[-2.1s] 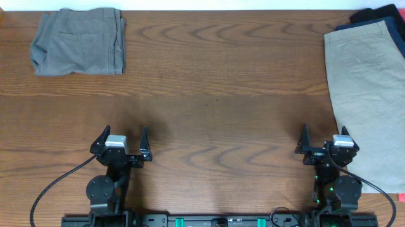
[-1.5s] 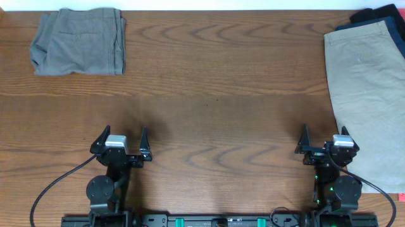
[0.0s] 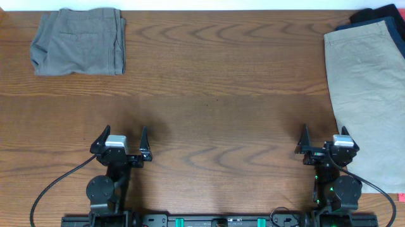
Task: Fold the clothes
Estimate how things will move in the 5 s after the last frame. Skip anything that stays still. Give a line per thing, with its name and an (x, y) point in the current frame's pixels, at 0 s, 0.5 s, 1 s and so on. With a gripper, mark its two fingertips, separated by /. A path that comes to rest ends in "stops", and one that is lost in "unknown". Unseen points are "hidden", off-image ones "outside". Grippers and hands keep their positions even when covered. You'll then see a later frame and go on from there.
khaki shorts: (373, 107) (373, 107) (373, 107) (373, 107) (373, 107) (373, 107) (373, 107) (373, 107) (374, 107) (373, 105) (346, 97)
robot's right gripper: (306, 125)/(342, 127) (298, 123)/(332, 121) (269, 159)/(284, 131) (277, 119)/(306, 101) (303, 54)/(337, 55) (318, 46)/(350, 40) (318, 55)/(346, 47) (331, 54)/(350, 50) (339, 54)/(339, 54) (352, 43)/(352, 43) (360, 28)/(360, 28)

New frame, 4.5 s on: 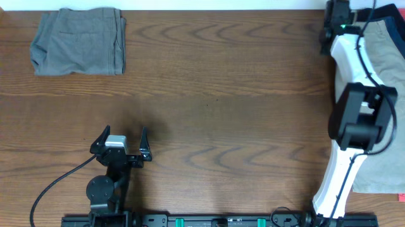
khaki shorts: (375, 106) (348, 98) (312, 94) (250, 106) (233, 112) (233, 112) (233, 112) (233, 112) (233, 106) (239, 102) (245, 98)
robot's right gripper: (349, 45)/(349, 45) (364, 29)/(364, 29) (248, 32)/(248, 32) (180, 80)/(182, 78) (183, 108)/(196, 100) (285, 85)/(319, 88) (307, 109)/(333, 122) (305, 115)/(315, 120) (309, 100)/(309, 100) (317, 97)/(317, 97) (318, 80)/(318, 80)

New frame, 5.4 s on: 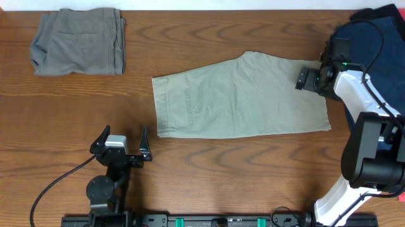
robot's left gripper: (111, 126)/(145, 129) (111, 126)/(145, 128) (111, 126)/(145, 129) (111, 126)/(145, 128) (112, 125)/(146, 128) (153, 130)/(177, 149) (147, 120)/(172, 128) (133, 103)/(160, 100) (140, 108)/(164, 102) (148, 109)/(170, 102) (165, 105)/(179, 100)
robot's right gripper: (303, 83)/(331, 91) (297, 76)/(312, 80) (304, 78)/(333, 88) (351, 87)/(378, 105) stops

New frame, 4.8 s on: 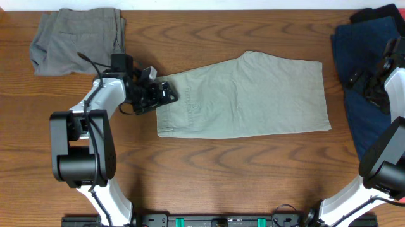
khaki shorts: (245, 98) (250, 98) (216, 108) (190, 110) (190, 108) (201, 108) stops
robot's left gripper: (157, 106)/(178, 99) (171, 109)/(172, 108) (137, 125)/(138, 125) (117, 94)/(118, 94) (152, 83)/(153, 83) (194, 87)/(195, 87) (216, 103)/(216, 103) (221, 104)/(222, 104) (223, 108)/(229, 109) (227, 111)/(232, 112) (222, 130)/(222, 130)

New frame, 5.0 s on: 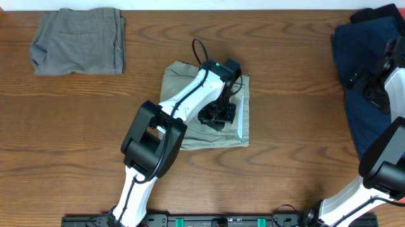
khaki shorts: (204, 108) (209, 112) (213, 115) (213, 115) (213, 115) (213, 115) (213, 115) (213, 115) (213, 115) (213, 113) (188, 96)
robot's left gripper: (222, 130)/(222, 130) (235, 141)/(235, 141) (245, 112)/(246, 112) (246, 98)/(247, 98) (245, 96)/(251, 98) (197, 90)/(228, 97) (134, 105)/(164, 102) (155, 130)/(178, 127) (169, 126)/(187, 123) (175, 118)/(176, 118) (155, 80)/(156, 80)

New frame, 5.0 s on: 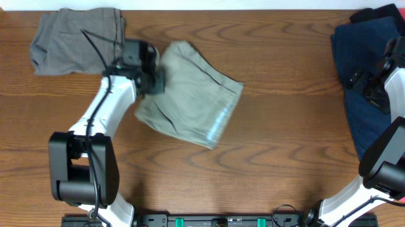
khaki shorts: (188, 96) (145, 58) (115, 34) (105, 32) (95, 32) (94, 36) (92, 38) (90, 39) stops
robot's left gripper: (155, 80)/(156, 80) (120, 39)/(120, 39) (86, 16)/(87, 16) (79, 12)/(80, 12) (68, 13)/(69, 13) (68, 19)/(69, 19) (40, 38)/(69, 28) (41, 32)/(73, 22) (73, 64)/(100, 46) (103, 134)/(128, 116) (105, 143)/(130, 126)

